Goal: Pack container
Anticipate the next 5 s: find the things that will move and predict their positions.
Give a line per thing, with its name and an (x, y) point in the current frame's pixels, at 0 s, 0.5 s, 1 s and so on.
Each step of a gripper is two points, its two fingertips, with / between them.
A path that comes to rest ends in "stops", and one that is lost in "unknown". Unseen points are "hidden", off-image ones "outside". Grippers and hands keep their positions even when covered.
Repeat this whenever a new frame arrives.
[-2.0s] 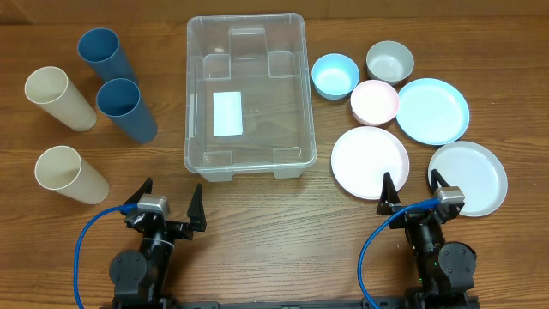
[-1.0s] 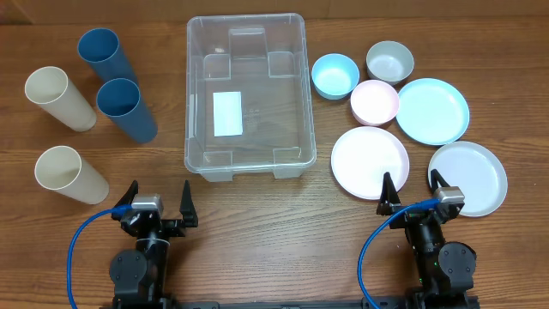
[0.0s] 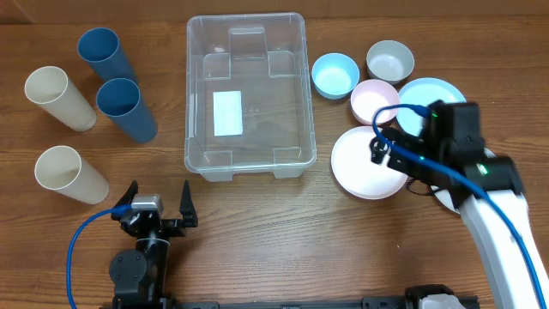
pale pink plate: (370, 162) (370, 162) (363, 160) (378, 137) (278, 91) (243, 120) (249, 126) stops
robot's right gripper: (370, 147)/(410, 161) (377, 169)/(407, 192) (388, 188)/(389, 190) (411, 164)/(411, 164) (320, 102)/(320, 102) (283, 123)/(283, 123) (264, 116)/(279, 116) (433, 89)/(462, 119) (482, 188)/(499, 222) (480, 201)/(486, 219) (479, 215)/(479, 215)

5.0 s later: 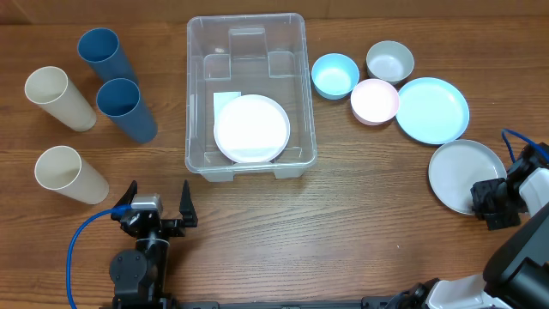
grey plate: (468, 177) (481, 152) (338, 104) (262, 107) (262, 111) (265, 112) (264, 118) (262, 129) (262, 129) (261, 129) (256, 128)
light blue bowl: (335, 76) (335, 76) hidden (335, 76) (348, 71) stops
clear plastic container: (250, 96) (250, 96) (250, 96) (250, 96) (267, 82) (272, 79) (271, 86) (269, 96) (269, 96) (266, 96) (257, 95)
robot's right gripper: (479, 215)/(479, 215) (497, 187)/(497, 187) (401, 117)/(401, 117) (294, 108)/(294, 108) (270, 121)/(291, 120) (253, 121)/(275, 117) (261, 149)/(280, 140) (258, 105)/(281, 96) (343, 76)/(367, 83) (333, 64)/(357, 69) (318, 63)/(341, 64)

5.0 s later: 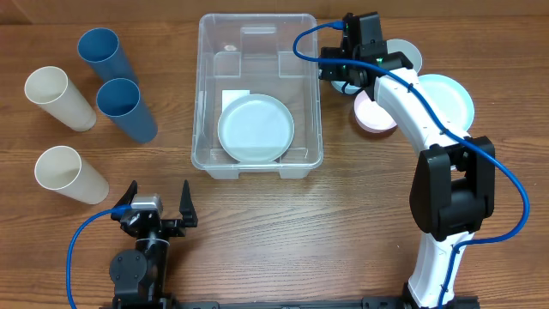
light blue plate: (437, 106) (437, 106) (436, 106) (438, 105) (447, 88) (389, 60) (240, 83) (246, 102) (252, 120) (254, 128) (255, 128)
robot's right gripper: (318, 63)/(341, 64) (364, 82)/(393, 96) (456, 114)/(473, 140) (452, 141)/(454, 143) (482, 110)/(482, 110) (441, 40)/(441, 40) (283, 82)/(283, 82) (281, 112)/(281, 112) (283, 114)/(287, 113) (269, 123)/(304, 114) (354, 46)/(396, 63)

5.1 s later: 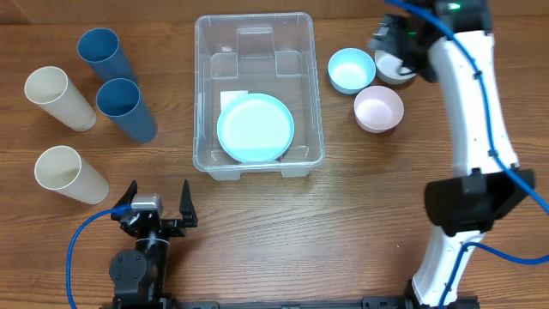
pink bowl: (378, 109) (378, 111) (358, 85) (305, 32) (267, 49) (264, 59) (264, 69) stops
grey bowl: (398, 61) (398, 61) (398, 61) hidden (398, 61) (398, 61) (398, 61) (398, 61) (391, 64) (341, 55) (262, 32)
light blue bowl: (352, 70) (352, 70) (352, 70) (352, 70) (352, 70) (352, 70) (352, 70) (352, 70) (344, 72) (331, 76) (331, 76)
robot's right gripper: (382, 50)/(421, 71) (388, 119)/(407, 133) (401, 123)/(401, 123) (298, 29)/(298, 29) (286, 50)/(286, 50) (293, 58)/(298, 58) (285, 57)/(303, 55) (397, 27)/(419, 43) (397, 73)/(408, 83) (405, 75)/(405, 75) (287, 34)/(287, 34)

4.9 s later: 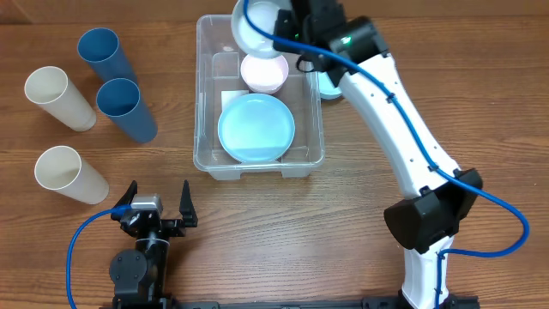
grey bowl: (262, 26) (262, 70) stops
light blue bowl: (331, 76) (331, 76) (331, 76) (331, 76) (331, 76) (331, 76) (321, 64) (305, 46) (289, 28) (263, 52) (259, 64)
robot's right gripper: (289, 31)/(289, 31) (271, 67)/(293, 68) (268, 80)/(283, 79) (256, 73)/(271, 73) (257, 78)/(271, 76) (385, 26)/(401, 35) (350, 70)/(362, 76) (364, 94)/(364, 94) (347, 28)/(347, 28) (280, 57)/(280, 57) (279, 59)/(283, 59)

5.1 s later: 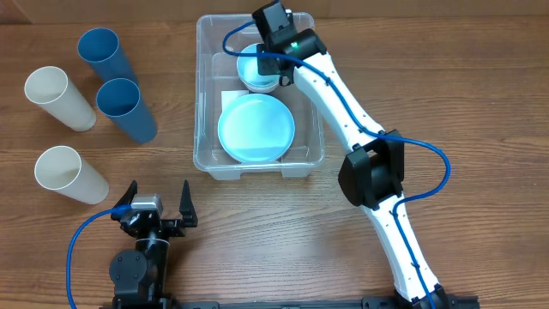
robot's right gripper: (276, 60)/(276, 60) (251, 69)/(251, 69) (241, 82)/(241, 82) (253, 75)/(253, 75) (296, 55)/(296, 55) (294, 124)/(297, 122) (245, 83)/(258, 76) (234, 86)/(244, 81) (242, 89)/(249, 86) (252, 83)/(260, 80) (251, 104)/(265, 98)

